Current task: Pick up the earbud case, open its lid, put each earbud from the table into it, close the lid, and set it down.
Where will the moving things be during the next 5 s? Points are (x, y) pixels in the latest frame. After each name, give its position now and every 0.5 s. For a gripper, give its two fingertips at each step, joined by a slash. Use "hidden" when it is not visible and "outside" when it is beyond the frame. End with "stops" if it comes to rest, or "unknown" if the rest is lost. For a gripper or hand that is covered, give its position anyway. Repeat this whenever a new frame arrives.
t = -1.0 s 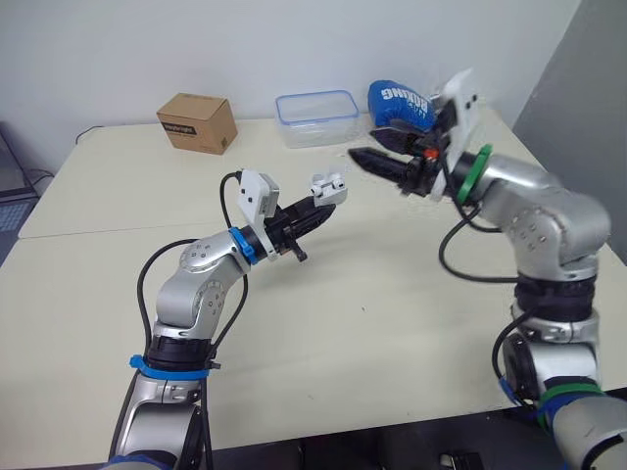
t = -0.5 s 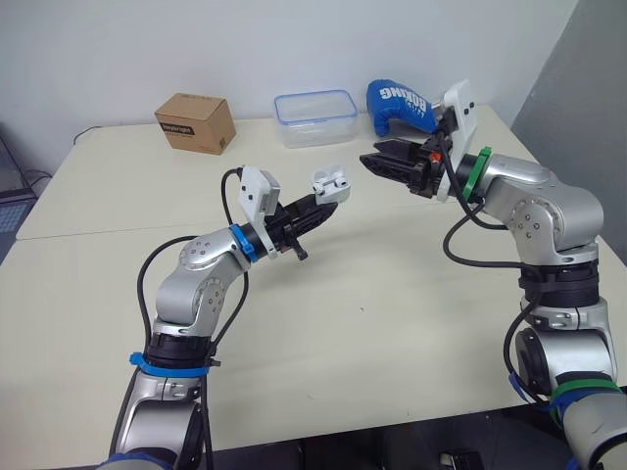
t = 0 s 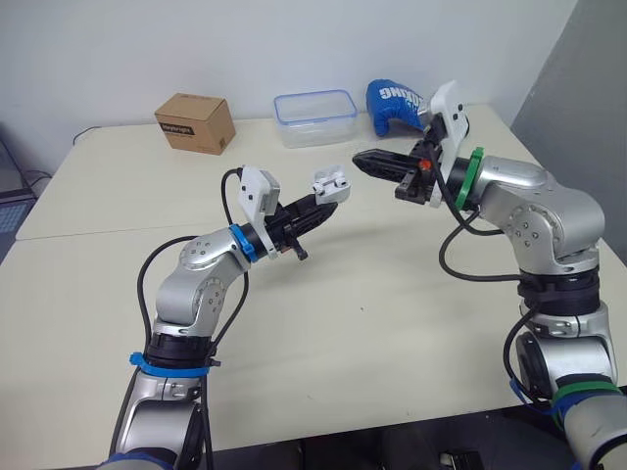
white earbud case: (331, 185) (330, 185) (329, 185) (330, 185) (330, 184) (331, 185) (332, 187) (332, 190) (338, 193) (339, 200) (341, 205)
white earbud: (319, 187) (318, 186) hidden hidden hidden hidden hidden hidden (331, 195) (332, 202) (333, 205)
white earbud: (340, 182) (340, 182) hidden hidden hidden hidden hidden hidden (349, 191) (349, 198) (351, 201)
left gripper: (322, 194)/(338, 203) (321, 194)/(337, 203) (320, 195)/(337, 204) (321, 194)/(337, 203) (321, 193)/(337, 203) (322, 194)/(337, 204) (323, 196)/(338, 206) (324, 198)/(339, 209) (329, 202)/(344, 214) (330, 207)/(344, 220) (331, 212)/(345, 224)
right gripper: (357, 155)/(353, 161) (316, 195)/(315, 200) (308, 189)/(306, 194) (311, 189)/(309, 194) (315, 190)/(313, 195) (326, 193)/(324, 198) (347, 202)/(345, 206) (368, 210)/(366, 214) (366, 199)/(364, 203) (348, 183)/(347, 189) (347, 188)/(347, 196)

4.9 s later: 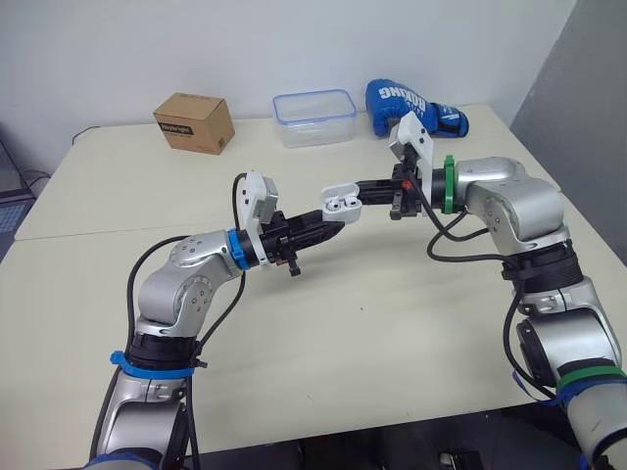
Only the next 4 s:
white earbud case: (341, 204) (339, 210) (338, 216) (336, 222) (333, 248) (334, 271) stops
left gripper: (331, 211)/(345, 223) (330, 216)/(343, 227) (329, 221)/(342, 232) (327, 226)/(340, 236) (327, 252)/(337, 259) (330, 275)/(338, 280) (319, 278)/(328, 285) (284, 279)/(298, 289) (250, 280)/(267, 294)
right gripper: (345, 186)/(345, 194) (358, 196)/(357, 203) (371, 206)/(370, 212) (384, 215)/(382, 220) (386, 244)/(385, 248) (387, 259)/(386, 264) (388, 266)/(388, 270) (387, 275)/(387, 279) (386, 284)/(386, 289)

